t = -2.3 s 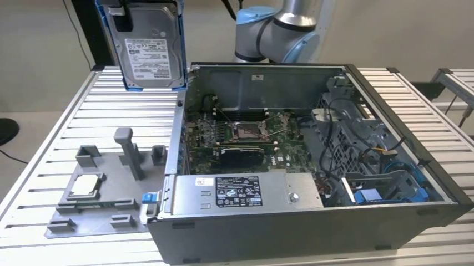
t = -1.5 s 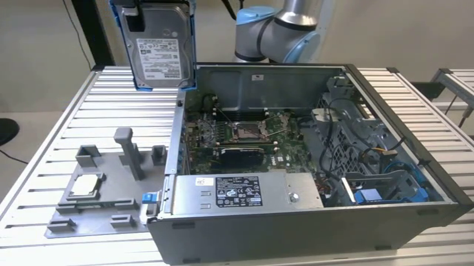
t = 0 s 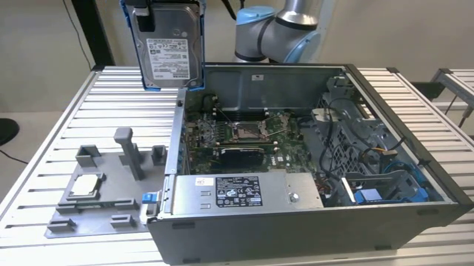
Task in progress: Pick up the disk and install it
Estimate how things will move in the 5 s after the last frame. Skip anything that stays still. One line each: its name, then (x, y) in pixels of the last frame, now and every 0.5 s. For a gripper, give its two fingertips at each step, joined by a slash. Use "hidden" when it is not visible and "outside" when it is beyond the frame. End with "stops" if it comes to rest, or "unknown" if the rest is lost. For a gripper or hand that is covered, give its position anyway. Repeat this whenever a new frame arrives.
hard disk in blue caddy: (167, 44) (169, 44) (171, 44) (173, 44) (174, 44) (176, 44) (177, 44) (179, 44) (182, 44) (186, 44) (195, 45)
black two-finger gripper: (147, 30)/(150, 24) (149, 30)/(151, 24) (151, 30)/(153, 24) (153, 30)/(155, 24) (154, 30)/(156, 24) (156, 30)/(158, 24) (157, 30)/(159, 24) (159, 30)/(161, 24) (162, 30)/(164, 24) (167, 30)/(169, 24) (177, 31)/(178, 25)

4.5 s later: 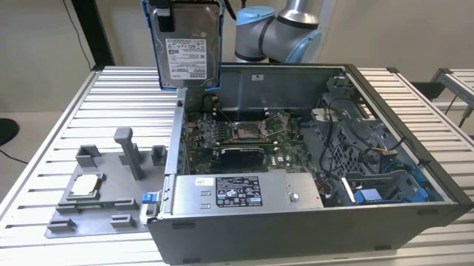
hard disk in blue caddy: (186, 44) (195, 45) (204, 45) (214, 45) (222, 46) (230, 47) (237, 50) (244, 53) (251, 57) (259, 61) (268, 65)
black two-finger gripper: (167, 30)/(169, 24) (177, 31)/(178, 25) (187, 31)/(188, 25) (197, 31)/(197, 25) (206, 32)/(207, 26) (214, 33)/(215, 28) (221, 36)/(222, 30) (229, 39)/(229, 33) (236, 43)/(236, 36) (244, 47)/(244, 40) (253, 51)/(252, 44)

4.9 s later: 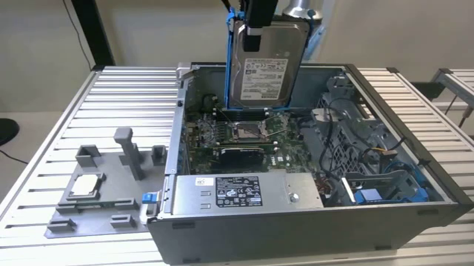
hard disk in blue caddy: (266, 64) (275, 68) (284, 71) (293, 72) (301, 76) (307, 79) (311, 82) (314, 85) (321, 91) (331, 95) (344, 100)
black two-finger gripper: (251, 50)/(250, 44) (261, 54)/(260, 47) (270, 58)/(269, 51) (280, 61)/(278, 54) (289, 65)/(286, 58) (295, 68)/(293, 61) (299, 71)/(297, 64) (302, 74)/(299, 66) (307, 81)/(304, 72) (318, 85)/(315, 77) (332, 91)/(328, 82)

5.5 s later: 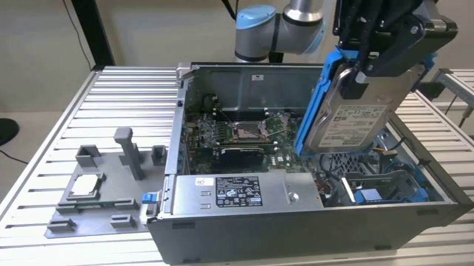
hard disk in blue caddy: (361, 105) (377, 111) (389, 116) (393, 117) (401, 124) (414, 127) (426, 129) (433, 133) (434, 134) (434, 134) (429, 137)
black two-finger gripper: (350, 98)/(346, 89) (372, 104)/(367, 96) (387, 110)/(381, 100) (391, 112)/(385, 102) (400, 119)/(394, 109) (415, 122)/(409, 113) (428, 125)/(422, 116) (437, 130)/(429, 120) (438, 132)/(431, 122) (438, 132)/(430, 122) (432, 134)/(425, 124)

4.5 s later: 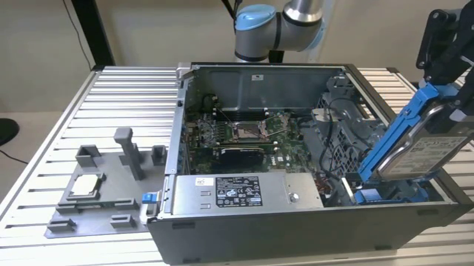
hard disk in blue caddy: (434, 134) (429, 137) (424, 139) (419, 142) (415, 144) (413, 144) (413, 147) (413, 149) (411, 152) (409, 154) (407, 156)
black two-finger gripper: (438, 132)/(430, 122) (432, 134)/(425, 124) (427, 136)/(420, 126) (421, 138)/(414, 129) (417, 140)/(410, 131) (415, 141)/(409, 132) (416, 145)/(410, 135) (416, 148)/(410, 138) (414, 151)/(408, 141) (412, 154)/(405, 145) (410, 157)/(403, 147)

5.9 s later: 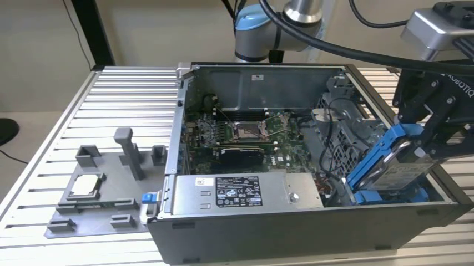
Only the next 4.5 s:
hard disk in blue caddy: (404, 159) (388, 177) (375, 193) stops
black two-finger gripper: (406, 162)/(400, 151) (407, 163)/(394, 143) (408, 165)/(390, 137) stops

